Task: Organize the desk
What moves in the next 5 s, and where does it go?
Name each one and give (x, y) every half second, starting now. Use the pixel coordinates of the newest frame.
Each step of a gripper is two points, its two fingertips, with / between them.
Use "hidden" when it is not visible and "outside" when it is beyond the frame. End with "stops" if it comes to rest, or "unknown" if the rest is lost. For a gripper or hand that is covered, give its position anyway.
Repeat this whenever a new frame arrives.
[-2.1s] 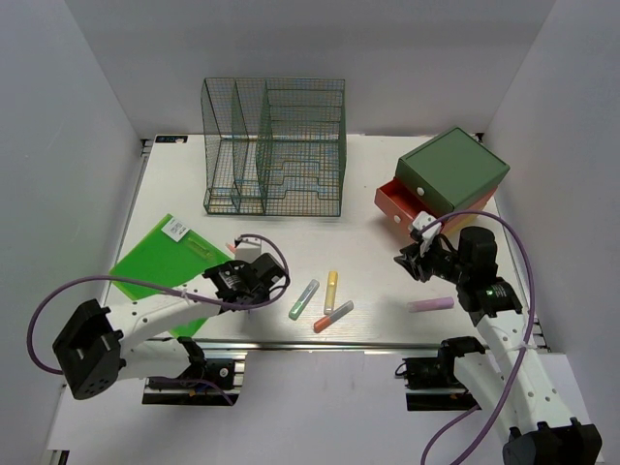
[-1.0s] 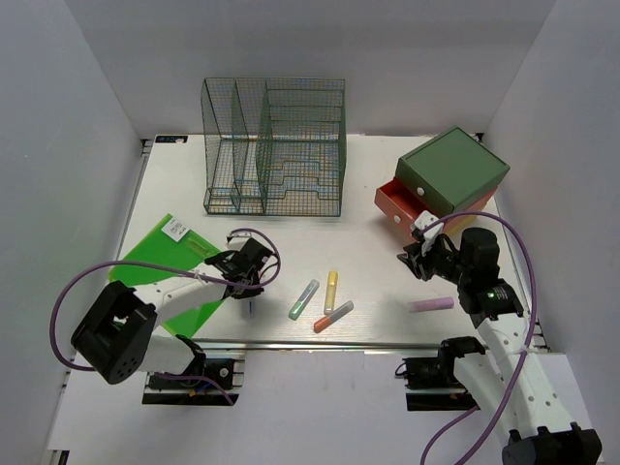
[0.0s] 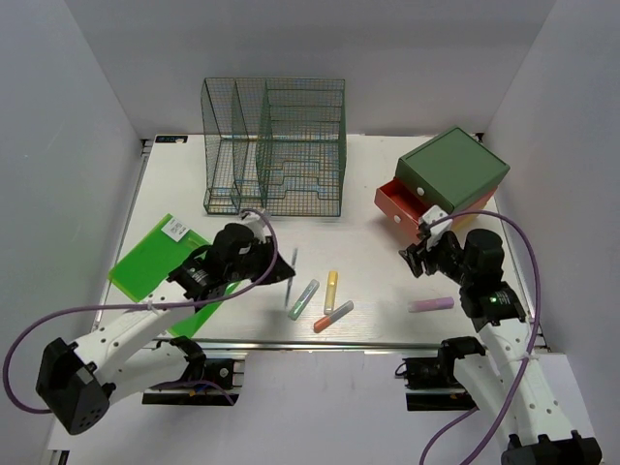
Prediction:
thin blue pen: (291, 278) (352, 241) (399, 205) (409, 195) (407, 201) hidden hidden hidden hidden hidden hidden
robot's left gripper: (291, 273)/(294, 273) (377, 225)/(378, 224) (397, 202)/(399, 200) (407, 188)/(408, 186) (409, 198)/(414, 191) (371, 211)/(371, 211) (221, 244)/(246, 244) (219, 262)/(248, 266) (206, 262)/(233, 267) stops
robot's right gripper: (400, 250)/(416, 235) (446, 217)/(446, 217) (470, 211)/(470, 211) (471, 213)/(471, 213) (471, 213)/(471, 213) (440, 219)/(444, 218) (350, 266)/(357, 246) (270, 265)/(276, 246) (253, 269)/(261, 251) (254, 266)/(261, 253) (255, 256)/(255, 256)

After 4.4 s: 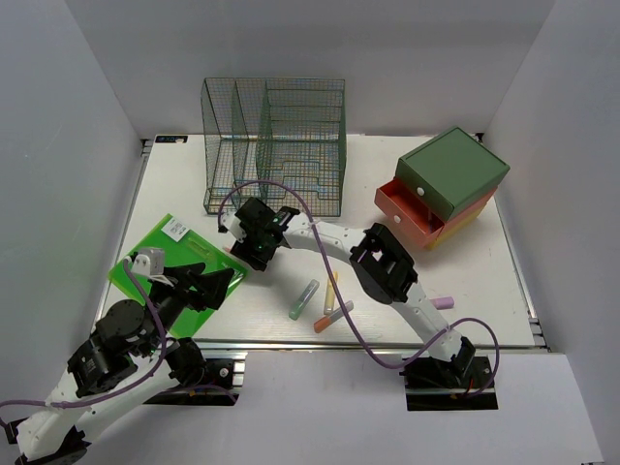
thin orange pen: (244, 261) (250, 258) (273, 248) (334, 225) hidden hidden hidden hidden hidden hidden hidden
red drawer: (414, 210) (414, 210) (414, 210) (414, 210) (414, 210) (414, 210) (414, 210) (415, 209) (428, 201) stops
robot's left gripper: (205, 262)/(232, 267) (205, 262)/(231, 268) (204, 263)/(231, 268) (208, 264)/(234, 269) (211, 264)/(238, 270) (213, 264)/(239, 271) (213, 264)/(239, 271) (214, 264)/(240, 271) (214, 264)/(240, 272) (214, 264)/(240, 272) (263, 267)/(274, 271)
robot's right gripper: (254, 268)/(262, 253) (253, 256)/(253, 256) (280, 253)/(280, 253) (359, 228)/(359, 228) (412, 215)/(412, 215) (415, 209)/(417, 207) (409, 205)/(409, 205) (405, 224)/(405, 224) (425, 216)/(425, 216) (425, 221)/(425, 221) (383, 232)/(383, 232)

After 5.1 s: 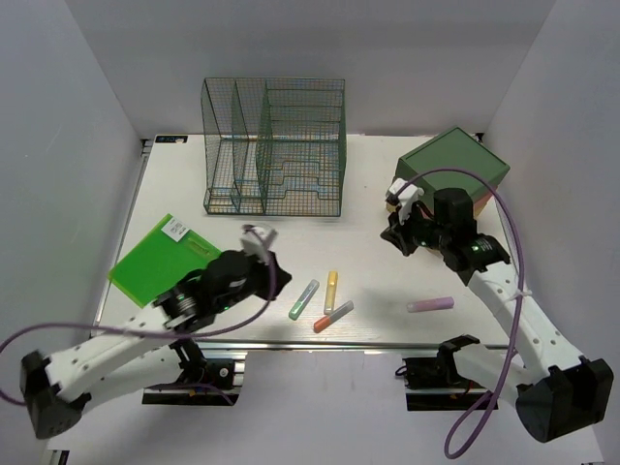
yellow drawer: (424, 216) (424, 216) (424, 216) (424, 216) (424, 216) (424, 216) (421, 219) (410, 227) stops
robot's left gripper: (286, 274)/(290, 275) (370, 253)/(371, 254) (396, 233)/(408, 230) (399, 225)/(407, 219) (404, 221)/(410, 216) (408, 223)/(412, 219) (406, 224)/(409, 222) (390, 235)/(393, 233) (381, 236)/(389, 228) (365, 234)/(369, 232) (297, 232)/(319, 244)
robot's right gripper: (382, 234)/(382, 234) (422, 187)/(422, 187) (434, 183)/(434, 183) (430, 187)/(430, 187) (430, 187)/(430, 187) (429, 188)/(429, 188) (429, 188)/(429, 188) (427, 190)/(427, 190) (387, 221)/(405, 204) (380, 246)/(381, 240) (404, 285)/(407, 257)

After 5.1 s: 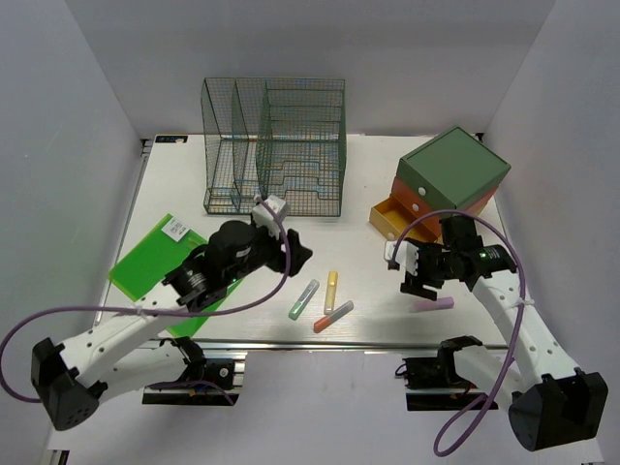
pink highlighter: (430, 304) (430, 304) (430, 304) (429, 299) (415, 255) (412, 232) (408, 224) hidden (406, 225) stops
green highlighter: (304, 299) (304, 299) (304, 299) (304, 299) (304, 299) (304, 299) (304, 299) (304, 299) (304, 299) (304, 299) (316, 284)
robot's left gripper: (289, 238)/(311, 251) (271, 245)/(294, 261) (269, 244)/(292, 261) (269, 244)/(292, 261) (269, 246)/(292, 263) (273, 248)/(296, 266) (283, 255)/(303, 274) (294, 281)/(304, 288) (301, 275)/(320, 286) (298, 290)/(312, 297) (302, 290)/(309, 294)
robot's right gripper: (408, 290)/(410, 262) (427, 324)/(423, 298) (427, 315)/(424, 292) (425, 308)/(424, 301) (403, 260)/(405, 252) (403, 216)/(408, 210) (400, 216)/(409, 208) (373, 250)/(373, 250) (383, 241)/(393, 228) (392, 234)/(404, 222) (395, 232)/(411, 218)

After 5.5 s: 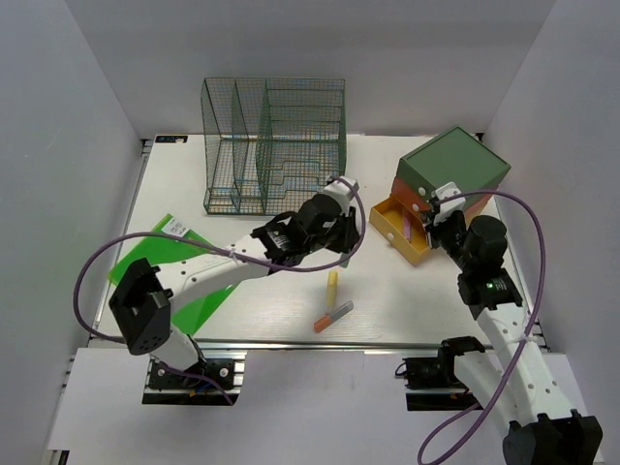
green highlighter: (347, 245) (395, 222) (405, 211) (412, 221) (416, 220) (416, 220) (416, 220) (416, 220) (416, 220) (416, 220) hidden
orange highlighter: (333, 317) (333, 317) (333, 317) (333, 317) (333, 317) (333, 317) (333, 317) (334, 317) (337, 316) (343, 298) hidden
robot's left gripper: (350, 233)/(357, 236) (392, 214)/(399, 213) (398, 204)/(404, 199) (398, 202)/(400, 201) (350, 238)/(359, 239) (278, 256)/(302, 272) (250, 239)/(279, 251) (246, 238)/(275, 249) (248, 239)/(277, 251) (258, 245)/(285, 258) (274, 255)/(298, 272)
robot's right gripper: (421, 211)/(421, 211) (448, 200)/(448, 200) (453, 199)/(453, 199) (445, 200)/(445, 200) (386, 256)/(387, 252) (359, 312)/(353, 286) (351, 315)/(344, 294) (344, 316)/(339, 301) (346, 315)/(344, 310) (372, 284)/(372, 278) (397, 239)/(401, 235)

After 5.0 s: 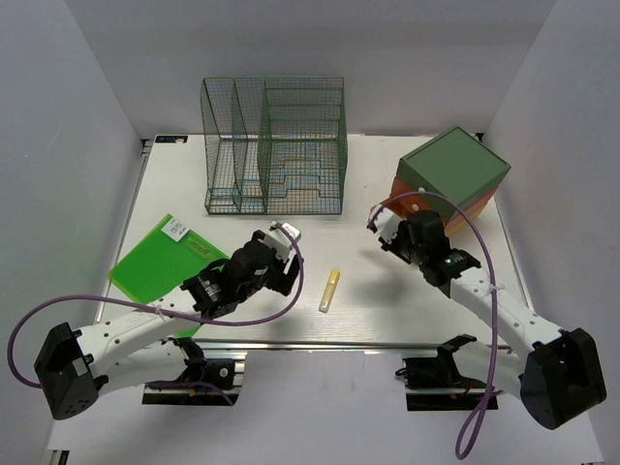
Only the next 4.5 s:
yellow highlighter: (329, 291) (329, 291) (329, 291) (329, 291) (329, 291) (330, 290) (373, 249) (396, 216) (409, 211) (415, 221)
robot's left gripper: (273, 255)/(297, 272) (283, 260)/(305, 279) (301, 268)/(322, 285) (330, 275)/(347, 286) (326, 283)/(336, 289) (329, 287)/(336, 290) (378, 237)/(386, 238) (395, 211)/(400, 208) (398, 210)/(407, 202) (392, 214)/(392, 214)
robot's right gripper: (396, 241)/(400, 237) (408, 231)/(412, 227) (400, 218)/(400, 218) (397, 229)/(400, 227) (408, 221)/(418, 214) (421, 213)/(424, 212) (452, 203)/(452, 203) (466, 199)/(466, 199) (465, 199)/(465, 199) (437, 205)/(437, 205)

